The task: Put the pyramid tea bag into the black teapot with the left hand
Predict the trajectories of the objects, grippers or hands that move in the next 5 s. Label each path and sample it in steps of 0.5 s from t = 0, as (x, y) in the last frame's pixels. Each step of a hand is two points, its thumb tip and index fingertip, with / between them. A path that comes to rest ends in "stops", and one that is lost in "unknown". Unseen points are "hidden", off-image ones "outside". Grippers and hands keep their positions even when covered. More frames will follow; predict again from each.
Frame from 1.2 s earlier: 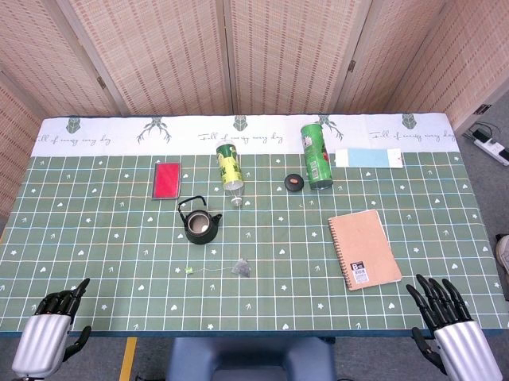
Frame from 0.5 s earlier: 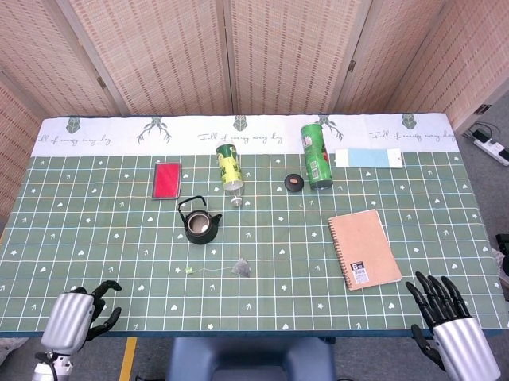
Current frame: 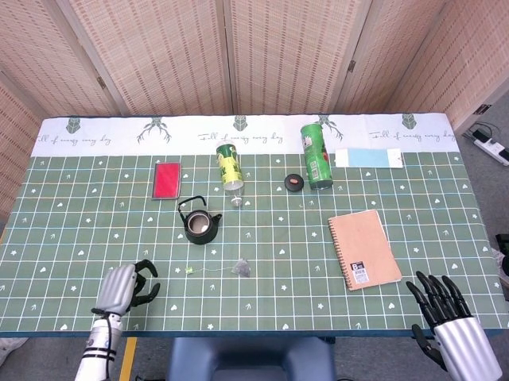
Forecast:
pyramid tea bag: (242, 268) (242, 268) (242, 268) (242, 268) (241, 268) (240, 267) (240, 267) (234, 264) (197, 234) (199, 217) (200, 214)
left robot hand: (158, 284)/(156, 275) (180, 280)/(179, 268) (188, 276)/(187, 266) (191, 274)/(190, 265) (188, 271)/(188, 266) (184, 268)/(185, 265) (187, 257)/(188, 253) (195, 239)/(196, 235) (193, 199)/(194, 192) (187, 184)/(187, 176) (183, 183)/(184, 175)

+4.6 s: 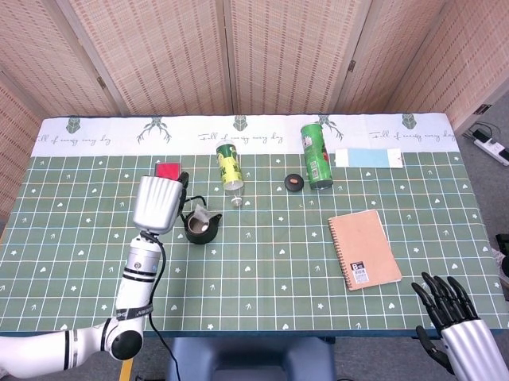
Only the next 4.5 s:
pyramid tea bag: (202, 214) (200, 213) (197, 216) (197, 222) stops
left robot hand: (185, 182)/(186, 174) (183, 183)/(183, 175) (177, 190)/(177, 183) (168, 215)/(169, 210) (166, 248)/(167, 244) (164, 268)/(165, 264) (162, 271)/(160, 254) (151, 274)/(145, 233) (113, 292)/(110, 245) (68, 323)/(61, 274)
right robot hand: (418, 326)/(412, 283) (417, 327)/(411, 284) (417, 327)/(410, 284) (416, 327)/(409, 284) (415, 327)/(407, 284) (413, 327)/(406, 284) (413, 326)/(405, 283) (413, 326)/(405, 283) (411, 325)/(403, 282) (406, 321)/(398, 280)

